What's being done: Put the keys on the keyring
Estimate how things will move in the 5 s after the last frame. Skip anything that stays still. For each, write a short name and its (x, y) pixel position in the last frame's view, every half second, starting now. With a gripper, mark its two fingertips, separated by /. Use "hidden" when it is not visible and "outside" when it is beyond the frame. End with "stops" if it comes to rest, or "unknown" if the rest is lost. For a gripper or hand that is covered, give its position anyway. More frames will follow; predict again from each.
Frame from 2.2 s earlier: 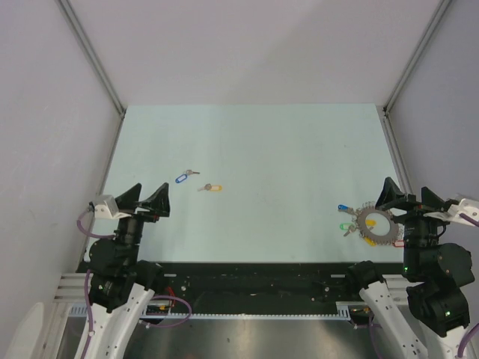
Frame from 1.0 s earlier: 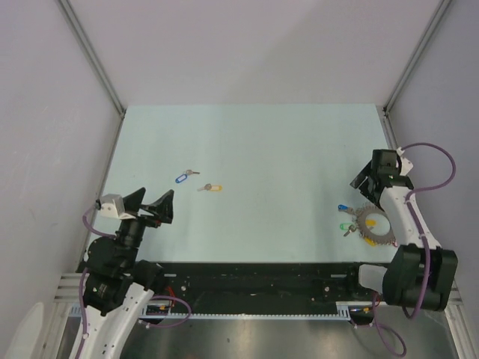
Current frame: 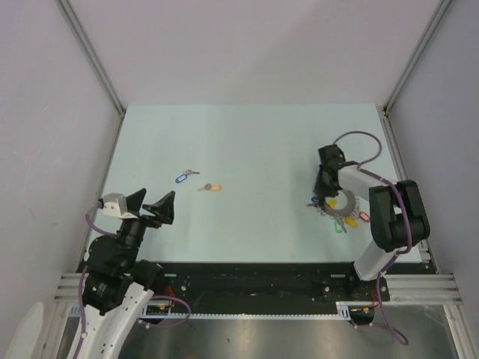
large metal keyring with colored tags: (338, 203) (305, 217) (272, 230) (269, 231) (277, 222) (284, 215) stops
robot's left gripper: (146, 188)/(172, 190) (150, 188)/(177, 190) (152, 188)/(179, 190) (154, 188)/(180, 190) stops
robot's right gripper: (318, 193)/(324, 195) (251, 234)/(255, 229) (268, 236)/(278, 230) (284, 245)/(292, 242) (287, 245)/(287, 245) (308, 221)/(312, 221) (278, 228)/(285, 226) (276, 242)/(284, 240) (297, 229)/(309, 229) (283, 229)/(289, 229) (286, 230)/(290, 230)

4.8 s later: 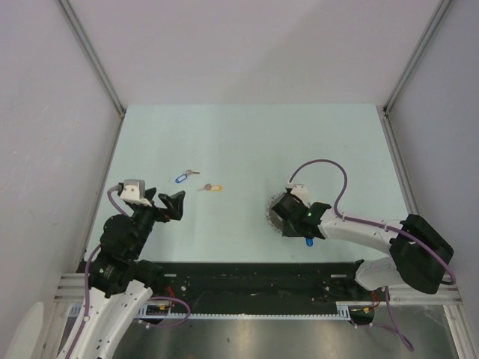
large metal keyring with colored tags: (288, 214) (286, 214) (286, 214) (286, 214) (286, 214) (288, 211) (290, 207) (292, 205) stops
robot's left gripper: (156, 188)/(183, 190) (156, 188)/(183, 190) (157, 188)/(183, 191) (157, 188)/(183, 191) (157, 188)/(183, 191) (157, 188)/(183, 191) (157, 188)/(183, 191) (157, 188)/(183, 191) (157, 188)/(183, 191) (158, 188)/(184, 191) (168, 188)/(193, 194)
robot's right gripper: (286, 230)/(291, 230) (282, 230)/(286, 230) (282, 228)/(287, 228) (279, 232)/(289, 231) (281, 239)/(286, 238) (275, 230)/(279, 229) (279, 211)/(285, 210) (289, 217)/(294, 217) (288, 219)/(292, 219) (289, 220)/(290, 220) (292, 207)/(292, 207)

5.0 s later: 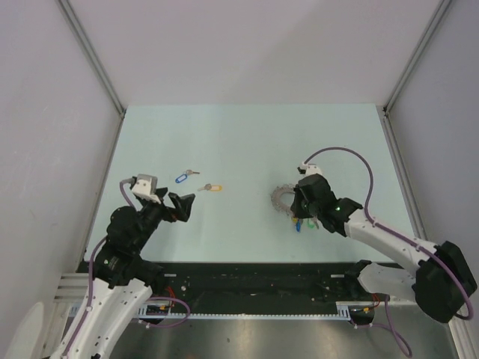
large metal keyring with colored tags: (293, 202) (272, 209) (265, 190) (251, 198) (256, 207) (251, 206) (249, 209) stops
robot's left gripper: (168, 188)/(193, 194) (200, 177)/(220, 191) (217, 149)/(235, 169) (234, 165)/(242, 186) (242, 178)/(243, 185) (247, 188)/(248, 193) (249, 190)/(250, 193) stops
robot's right gripper: (292, 207)/(292, 207) (282, 190)/(282, 190) (270, 173)/(270, 173) (262, 174)/(262, 174) (256, 183)/(256, 183) (254, 183)/(254, 183) (253, 184)/(253, 184) (251, 184)/(251, 184) (249, 185)/(249, 185) (247, 185)/(247, 185) (249, 189)/(250, 187)

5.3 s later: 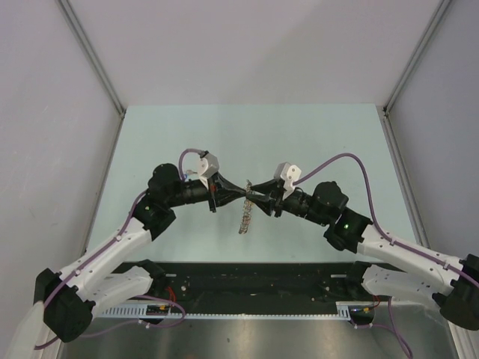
large metal keyring with colored tags: (246, 207) (246, 211) (244, 220) (243, 223) (242, 224) (242, 223) (241, 221) (241, 221) (240, 220) (238, 218) (241, 213)
robot's left gripper: (246, 192)/(246, 192) (243, 193)/(243, 193) (238, 207)/(238, 207) (239, 210)/(239, 210) (239, 209)/(239, 209) (238, 206)/(238, 206) (238, 206)/(238, 206) (238, 206)/(238, 206) (238, 206)/(238, 206) (237, 201)/(237, 201) (227, 191)/(228, 195)
robot's right gripper: (246, 195)/(250, 187) (252, 194)/(258, 180) (250, 208)/(253, 197) (247, 204)/(248, 196) (247, 203)/(249, 195) (245, 209)/(246, 200) (246, 210)/(247, 200) (242, 206)/(243, 201) (238, 203)/(239, 202) (238, 199)/(238, 199) (247, 191)/(247, 191)

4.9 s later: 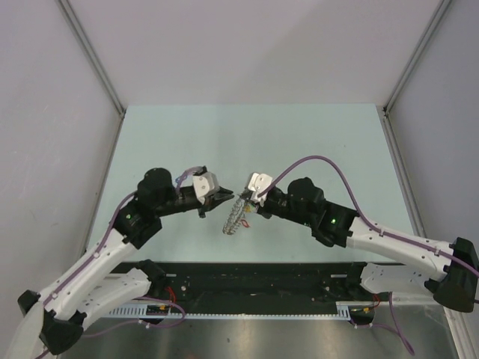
large metal keyring with colored tags: (237, 214) (253, 211) (246, 219) (241, 219) (242, 216) (242, 217) (240, 216) (237, 214) (233, 211) (233, 210) (216, 207)
robot's left gripper: (233, 193)/(234, 195) (229, 184)/(235, 203) (239, 191)/(243, 207) (239, 193)/(241, 203) (237, 190)/(240, 200) (239, 192)/(241, 199) (240, 194)/(241, 197) (239, 195)/(239, 195) (238, 192)/(238, 192) (235, 193)/(235, 193) (216, 182)/(216, 182)
robot's right gripper: (241, 194)/(241, 194) (251, 194)/(251, 194) (245, 201)/(245, 201) (244, 200)/(244, 200) (244, 198)/(244, 198) (243, 198)/(243, 198) (241, 196)/(241, 196) (238, 196)/(238, 196) (233, 211)/(238, 196) (251, 191)/(268, 166) (256, 174)/(278, 159)

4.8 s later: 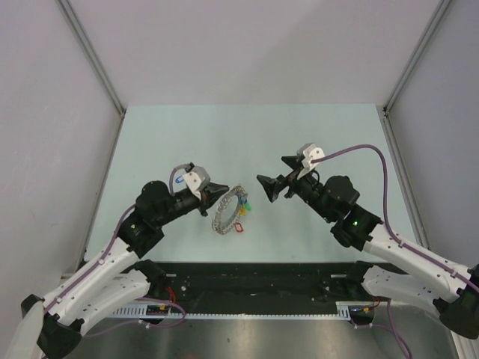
large metal keyring with colored tags: (230, 210) (192, 202) (173, 192) (176, 189) (171, 194) stops
robot's left gripper: (228, 187)/(228, 187) (182, 177)/(182, 177) (159, 175)/(159, 175) stops
robot's right gripper: (258, 175)/(281, 157) (243, 182)/(260, 171) (214, 185)/(226, 178) (204, 188)/(213, 180) (210, 189)/(216, 185) (230, 201)/(232, 200) (233, 208)/(237, 205) (217, 192)/(220, 187) (210, 194)/(211, 188) stops

